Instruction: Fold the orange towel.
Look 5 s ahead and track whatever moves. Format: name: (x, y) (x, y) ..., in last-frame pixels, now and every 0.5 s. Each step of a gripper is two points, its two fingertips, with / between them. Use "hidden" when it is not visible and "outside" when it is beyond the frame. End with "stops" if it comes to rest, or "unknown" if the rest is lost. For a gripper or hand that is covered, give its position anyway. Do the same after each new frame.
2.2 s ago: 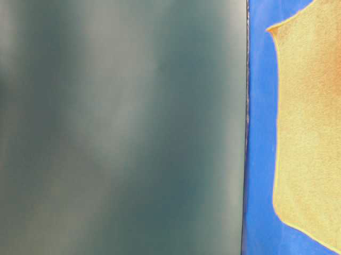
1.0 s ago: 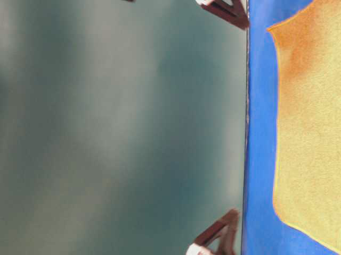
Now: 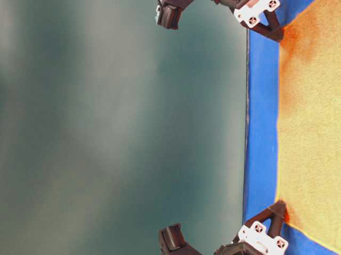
orange towel: (310, 121) (305, 127) (296, 123) (306, 126) (321, 126) (333, 126) (333, 126) (333, 126) (333, 126) (333, 122) (331, 121)
left gripper: (281, 201)/(285, 204) (257, 198)/(261, 202) (251, 215)/(256, 219) (278, 253)/(283, 254) outside outside outside outside (321, 233)/(340, 232) (334, 224)/(340, 226) (334, 227)/(338, 231)
right gripper: (280, 41)/(283, 38) (269, 36)/(273, 33) (251, 26)/(255, 23) outside outside outside outside outside outside (326, 6)/(338, 3) (324, 5)/(332, 2)

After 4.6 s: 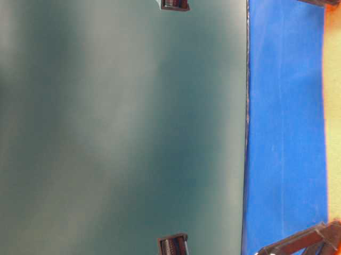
orange towel: (333, 121) (331, 120) (308, 122) (272, 127) (263, 125) (264, 99) (270, 51) (289, 42) (304, 74) (301, 88) (302, 94)
left gripper: (337, 222)/(340, 225) (333, 229)/(338, 233) (285, 233)/(290, 238) (212, 231)/(217, 236) (208, 190)/(213, 196) (219, 98)/(225, 103) (223, 6)/(229, 11) (259, 15)/(265, 17) (311, 62)/(318, 68) (335, 97)/(340, 103) (296, 103)/(301, 109)
right gripper: (326, 6)/(338, 3) (323, 5)/(331, 2) (276, 2)/(281, 1) (204, 0)/(209, 0) (191, 30)/(195, 29) (186, 79)/(190, 75) (185, 96)/(190, 93) (209, 83)/(213, 79) (229, 105)/(234, 102) (234, 117)/(238, 113) (229, 112)/(233, 109)

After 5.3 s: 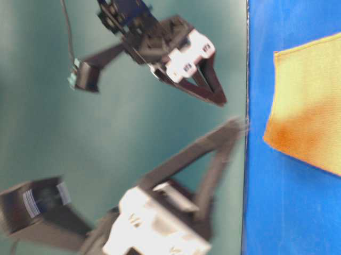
orange towel: (308, 104) (308, 104) (308, 104) (308, 104) (308, 104) (309, 105) (309, 105) (295, 108) (293, 108) (306, 106) (320, 103)
left gripper: (237, 118)/(247, 125) (164, 177)/(173, 181) (154, 198)/(162, 200) (193, 162)/(200, 166) (225, 149)/(230, 152) (257, 136)/(261, 139) (275, 131)/(278, 133) (245, 134)/(248, 137) (247, 137)/(251, 140) (283, 141)/(286, 145) (318, 145)/(321, 150)
right gripper: (221, 106)/(225, 101) (177, 54)/(184, 50) (173, 31)/(178, 27) (204, 51)/(208, 48) (234, 62)/(238, 59) (263, 74)/(267, 70) (280, 81)/(284, 78) (252, 84)/(256, 81) (244, 82)/(248, 79) (277, 73)/(281, 69) (309, 64)/(314, 60)

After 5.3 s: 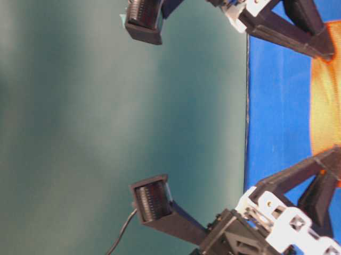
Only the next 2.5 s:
left gripper: (339, 147)/(340, 153) (340, 147)/(340, 153) (324, 158)/(340, 164) outside outside outside
right gripper: (328, 59)/(334, 54) (339, 58)/(340, 53) (308, 63)/(332, 54) outside outside outside

